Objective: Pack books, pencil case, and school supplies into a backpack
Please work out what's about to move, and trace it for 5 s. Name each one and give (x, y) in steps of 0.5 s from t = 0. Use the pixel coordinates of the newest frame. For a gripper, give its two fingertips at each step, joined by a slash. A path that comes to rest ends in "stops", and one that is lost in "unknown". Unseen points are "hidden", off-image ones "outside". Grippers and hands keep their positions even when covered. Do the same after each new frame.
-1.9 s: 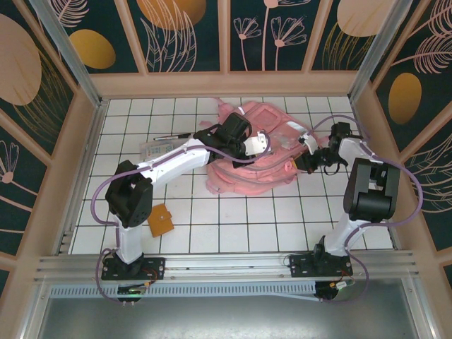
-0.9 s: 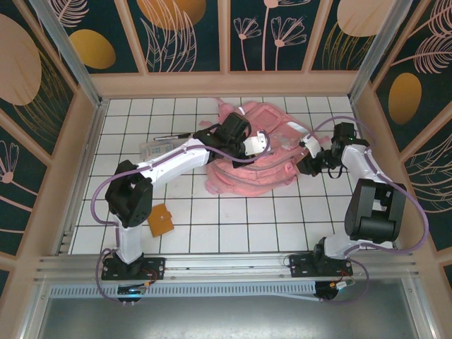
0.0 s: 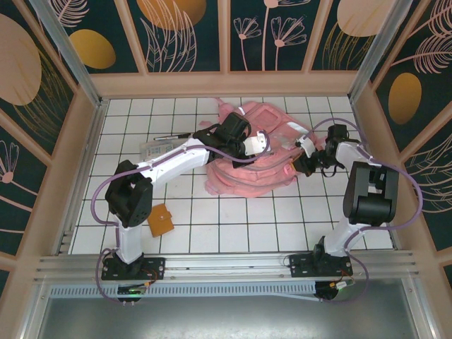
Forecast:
robot's left gripper: (257, 156)/(257, 156) (256, 155)/(256, 155) (257, 156)/(257, 156) (259, 156)/(259, 156) (262, 159)/(262, 159) (263, 160)/(263, 160) (263, 161)/(263, 162) (245, 166)/(254, 176) (253, 170)/(260, 174) (257, 179)/(257, 179) (232, 174)/(232, 174)
robot's right gripper: (290, 162)/(290, 162) (293, 163)/(293, 163) (275, 173)/(275, 173) (249, 179)/(249, 179) (255, 185)/(256, 176) (270, 177)/(275, 156) (271, 161)/(272, 158) (269, 162)/(269, 162) (268, 163)/(268, 162) (269, 164)/(269, 163) (268, 169)/(268, 168)

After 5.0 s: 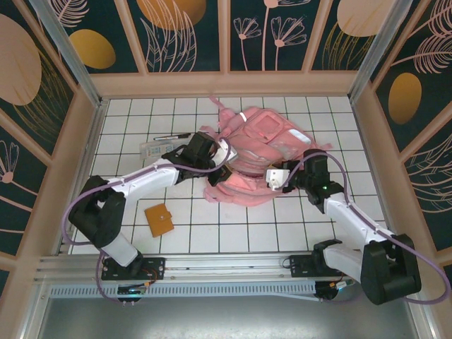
pink backpack: (261, 155) (266, 162) (269, 167) (270, 167) (274, 170) (280, 175) (280, 179) (280, 185) stops
robot's left gripper: (232, 174)/(232, 174) (251, 185)/(251, 185) (257, 188)/(257, 188) (250, 183)/(250, 183) (232, 173)/(232, 173) (250, 179)/(250, 179) (237, 171)/(237, 171) (231, 161)/(231, 162) (238, 192)/(238, 201) (242, 198)/(242, 208) (239, 201)/(239, 211)
robot's right gripper: (268, 169)/(268, 168) (260, 184)/(266, 156) (259, 186)/(262, 164) (263, 182)/(263, 182) (265, 199)/(270, 175) (257, 191)/(262, 172) (262, 186)/(262, 184) (268, 197)/(268, 195) (267, 205)/(265, 188) (261, 214)/(261, 197) (265, 205)/(265, 203)

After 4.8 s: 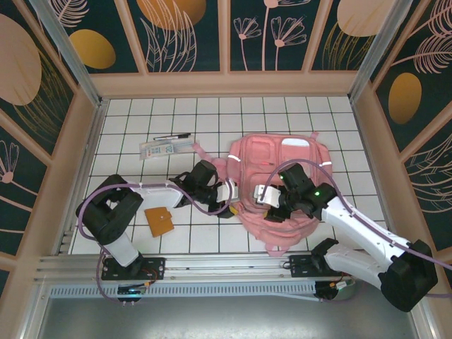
pink backpack: (279, 189) (280, 187) (281, 185) (281, 186) (280, 186) (280, 186) (279, 188) (280, 187) (282, 185) (282, 185) (279, 178)
robot's left gripper: (238, 203)/(238, 213) (241, 196)/(241, 207) (247, 193)/(246, 199) (246, 201)/(246, 208) (248, 203)/(248, 207) (240, 199)/(240, 199) (232, 174)/(232, 174) (231, 157)/(233, 159) (202, 140)/(224, 148) (222, 187)/(241, 190) (230, 176)/(244, 191)
robot's right gripper: (263, 212)/(264, 196) (267, 199)/(267, 199) (268, 198)/(268, 198) (268, 200)/(268, 200) (266, 201)/(266, 201) (267, 204)/(267, 204) (265, 211)/(265, 211) (262, 212)/(261, 198) (257, 174)/(277, 169) (286, 197)/(303, 211) (292, 192)/(292, 192)

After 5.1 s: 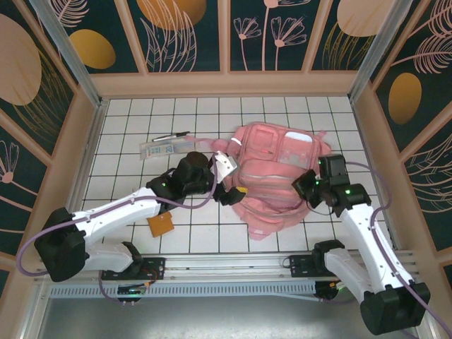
pink backpack: (278, 176) (278, 175) (279, 175) (276, 171) (272, 167) (268, 164) (264, 162) (274, 158) (278, 157) stops
robot's left gripper: (234, 168)/(246, 190) (254, 165)/(255, 191) (254, 168)/(253, 195) (250, 170)/(249, 197) (240, 163)/(245, 191) (241, 158)/(247, 181) (244, 156)/(244, 158) (259, 135)/(259, 136) (257, 141)/(260, 150) (211, 160)/(228, 168) (154, 228)/(167, 219)
robot's right gripper: (292, 184)/(292, 184) (288, 165)/(294, 174) (286, 185)/(296, 196) (281, 186)/(291, 199) (285, 169)/(285, 169) (284, 163)/(284, 163) (286, 156)/(286, 156) (303, 143)/(313, 151) (285, 172)/(299, 177) (244, 187)/(255, 186) (187, 200)/(197, 198)

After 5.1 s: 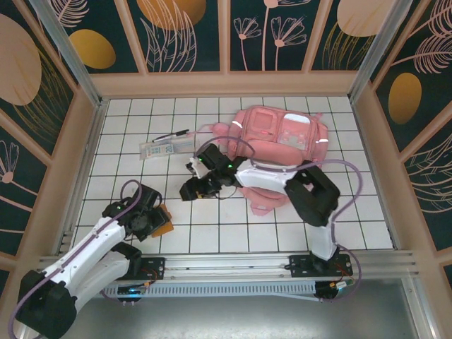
small orange notebook: (160, 220) (161, 220) (166, 216) (171, 215) (176, 214) (187, 199) (197, 188) (251, 175) (316, 161) (340, 159) (333, 164)
robot's left gripper: (150, 231)/(164, 221) (152, 226)/(156, 221) (161, 220)/(162, 217) (164, 219)/(165, 217) (171, 217)/(171, 217) (180, 206)/(180, 206) (190, 188)/(190, 188) (192, 166)/(197, 160) (249, 143)/(260, 159) (258, 151)/(256, 173) (259, 161)/(258, 166)
robot's right gripper: (180, 199)/(190, 196) (164, 206)/(173, 203) (167, 206)/(172, 205) (174, 208)/(177, 207) (180, 206)/(183, 206) (193, 195)/(196, 195) (200, 185)/(208, 185) (230, 163)/(230, 163) (337, 142)/(338, 143) (338, 157)/(339, 158) (331, 158)/(332, 159)

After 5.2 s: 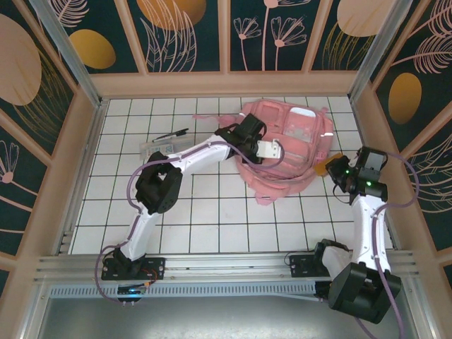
pink backpack: (283, 149) (282, 157) (283, 163) stops
small orange notebook: (330, 166) (301, 162) (282, 150) (284, 142) (283, 141) hidden hidden hidden hidden hidden hidden
clear plastic pencil case: (167, 148) (167, 148) (167, 148) (167, 148) (167, 148) (167, 148) (167, 148) (167, 150) (170, 167) (172, 189) (168, 190)
robot's left gripper: (265, 154)/(265, 154) (276, 116)/(276, 116) (285, 123)/(285, 123) (287, 122)/(287, 122) (283, 132)/(283, 133) (222, 107)/(244, 109) (166, 127)/(189, 119) (168, 155)/(188, 147) (167, 179)/(185, 170) (160, 202)/(179, 193) (152, 198)/(161, 191)
robot's right gripper: (328, 163)/(329, 164) (293, 167)/(293, 168) (285, 142)/(286, 144) (284, 132)/(285, 146) (294, 149)/(301, 163) (322, 171)/(335, 185) (289, 153)/(302, 161) (272, 146)/(285, 154) (240, 139)/(252, 143) (187, 180)/(194, 179) (179, 189)/(185, 187)

